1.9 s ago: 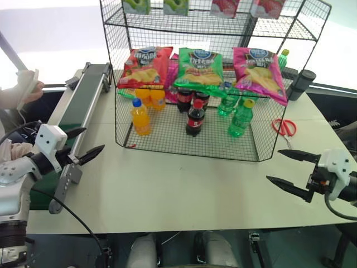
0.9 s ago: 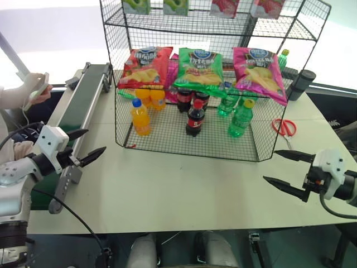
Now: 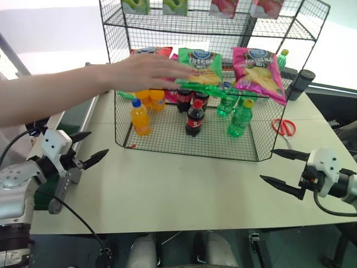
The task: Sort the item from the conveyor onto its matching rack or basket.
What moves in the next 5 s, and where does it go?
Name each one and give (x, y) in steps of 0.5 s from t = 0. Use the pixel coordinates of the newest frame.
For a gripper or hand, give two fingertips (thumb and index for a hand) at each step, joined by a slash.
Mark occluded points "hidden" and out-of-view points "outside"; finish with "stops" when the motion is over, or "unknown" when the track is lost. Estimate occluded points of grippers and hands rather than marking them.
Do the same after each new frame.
pink chip bag: (258, 74) (258, 74) (213, 80) (116, 67) (65, 32) (81, 59) (81, 87) (73, 100) (65, 116) (56, 135) (52, 150)
white smartphone: hidden hidden hidden hidden hidden (27, 68) (25, 75) (26, 84) (25, 89) (25, 90) (30, 88)
left gripper: (91, 132)/(109, 149) (93, 132)/(111, 149) (95, 131)/(113, 148) (100, 134)/(116, 149) (100, 136)/(115, 151) (96, 138)/(112, 152) (80, 139)/(101, 152) (40, 145)/(69, 153) (65, 146)/(91, 142) outside outside
right gripper: (271, 151)/(259, 175) (271, 152)/(260, 176) (271, 153)/(260, 178) (268, 155)/(258, 181) (261, 156)/(253, 182) (252, 151)/(244, 177) (232, 144)/(225, 169) (206, 139)/(200, 163) (198, 138)/(192, 163) (201, 140)/(194, 165) (200, 142)/(194, 169)
hand on the left: outside (49, 73)/(63, 74) outside outside outside (31, 46)/(37, 59) (33, 55)/(40, 68) (34, 67)/(43, 79) (34, 72)/(42, 85) (33, 73)/(41, 86) (39, 71)/(47, 84)
hand on the right: (170, 64)/(196, 70) (229, 57)/(250, 51) (212, 60)/(224, 51) (108, 48)/(118, 41) (53, 32)/(60, 26) (77, 59)/(87, 53) (47, 114)/(58, 110) outside outside outside outside

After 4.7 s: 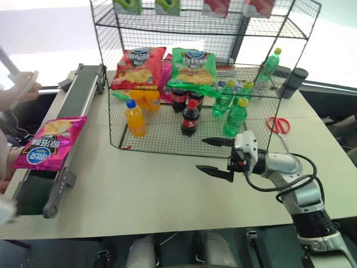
pink chip bag: (51, 143) (50, 155) (44, 168) (45, 170) (49, 163) (40, 177) (40, 188) (38, 186) (48, 156) (96, 144) (152, 137)
green conveyor belt: (62, 136) (66, 135) (64, 136) (66, 134) (70, 129) (67, 128) (69, 127) (66, 128) stops
left gripper: outside outside outside (33, 176)/(37, 178) (38, 157)/(42, 158) (28, 177)/(32, 177) (30, 215)/(34, 215) (37, 197)/(41, 199) (35, 166)/(38, 165) (88, 135)/(91, 135) (131, 121)/(134, 123)
right gripper: (201, 140)/(195, 165) (199, 143)/(195, 170) (199, 145)/(195, 174) (198, 144)/(195, 174) (198, 141)/(193, 170) (199, 141)/(194, 170) (203, 140)/(198, 169) (207, 136)/(202, 165) (206, 135)/(200, 163) (205, 134)/(200, 160) (209, 149)/(211, 166)

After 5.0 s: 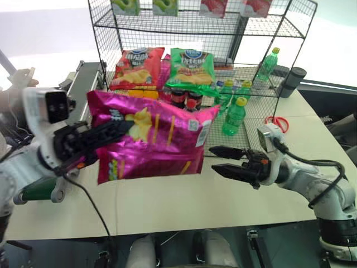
pink chip bag: (152, 137) (165, 130) (171, 133) (215, 122) (245, 98) (259, 77) (263, 67) (254, 62) (249, 71) (249, 76) (249, 72)
green conveyor belt: (65, 128) (66, 128) (66, 128) (69, 126) (71, 125) (68, 126) (65, 127) (66, 127) (64, 131) (64, 137) (64, 137)
white smartphone: (22, 87) (24, 86) (24, 86) (28, 84) (30, 83) (27, 84) stops
left gripper: (131, 121)/(134, 123) (146, 113)/(150, 114) (148, 117)/(152, 118) (133, 128)/(138, 140) (140, 123)/(150, 140) (155, 116)/(170, 135) (164, 112)/(181, 132) (167, 110)/(186, 130) (168, 111)/(187, 131) (172, 113)/(191, 133) (172, 113)/(191, 133)
right gripper: (209, 149)/(211, 166) (200, 149)/(197, 167) (194, 155)/(191, 161) (222, 147)/(220, 149) (259, 116)/(256, 116) (284, 83)/(282, 81) (290, 69)/(287, 66) (280, 64)/(278, 61) (292, 55)/(269, 84) (274, 65)/(258, 99) (268, 71)/(255, 87)
hand on the left: (30, 70)/(38, 82) (33, 69)/(41, 82) (32, 69)/(40, 81) (36, 67)/(44, 79) (38, 66)/(46, 78) (35, 67)/(43, 79) stops
hand on the right: outside outside outside outside outside (16, 161)/(22, 163) (27, 136)/(34, 143) (50, 123)/(49, 133) (54, 128)/(49, 135) (41, 132)/(51, 133) (34, 126)/(42, 134)

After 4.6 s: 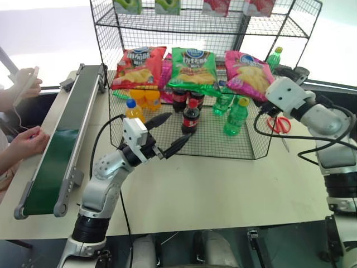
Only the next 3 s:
green conveyor belt: (64, 137) (64, 136) (65, 136) (65, 136) (65, 136) (69, 133) (73, 129)
right gripper: (272, 67)/(253, 97) (267, 73)/(256, 85) (264, 74)/(257, 83) (261, 74)/(247, 103) (256, 80)/(245, 98) (255, 83)/(249, 92) (255, 83)/(251, 92)
hand on the right: (40, 128)/(49, 136) (33, 126)/(41, 134) (28, 125)/(35, 132) (36, 127)/(43, 135) (48, 131)/(49, 140) (58, 128)/(53, 138) (63, 125)/(56, 134)

